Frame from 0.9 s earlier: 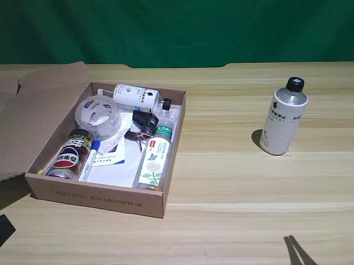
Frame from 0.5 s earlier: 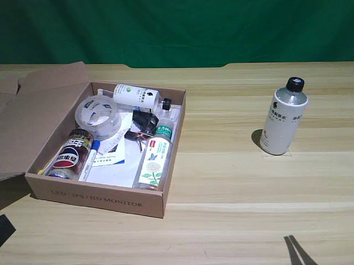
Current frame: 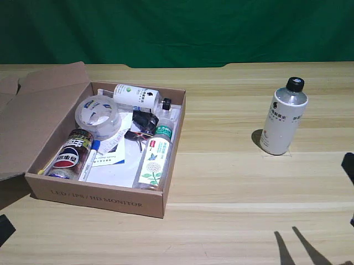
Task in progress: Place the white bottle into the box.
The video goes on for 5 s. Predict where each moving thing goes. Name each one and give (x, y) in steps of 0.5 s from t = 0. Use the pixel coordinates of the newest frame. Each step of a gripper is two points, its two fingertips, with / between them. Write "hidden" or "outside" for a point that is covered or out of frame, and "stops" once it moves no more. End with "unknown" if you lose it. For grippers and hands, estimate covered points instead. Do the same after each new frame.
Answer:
white bottle with black cap: (283, 119) (283, 119) (283, 119) (283, 119) (283, 119) (282, 118) (280, 116) (279, 111) (279, 110) (218, 107) (137, 106)
gripper: (352, 159)/outside (297, 129)/(335, 121) (287, 110)/(320, 106) (283, 96)/(314, 92) (282, 107)/(311, 104) (279, 104)/(307, 101) (274, 98)/(301, 95) (272, 98)/(296, 96) (271, 99)/(294, 95) (221, 86)/(240, 80) (127, 96)/(148, 87)

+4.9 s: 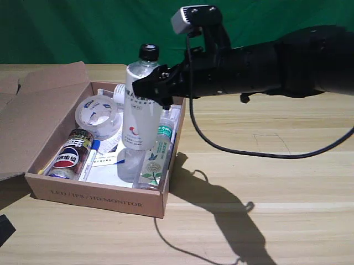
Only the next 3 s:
white bottle with black cap: (142, 101) (119, 121) (96, 141) (73, 161) stops
gripper: (137, 88)/(159, 78) (105, 111)/(125, 100) (104, 106)/(124, 95) (163, 42)/(163, 42) (273, 36)/(273, 36) (318, 104)/(318, 104) (333, 147)/(333, 147)

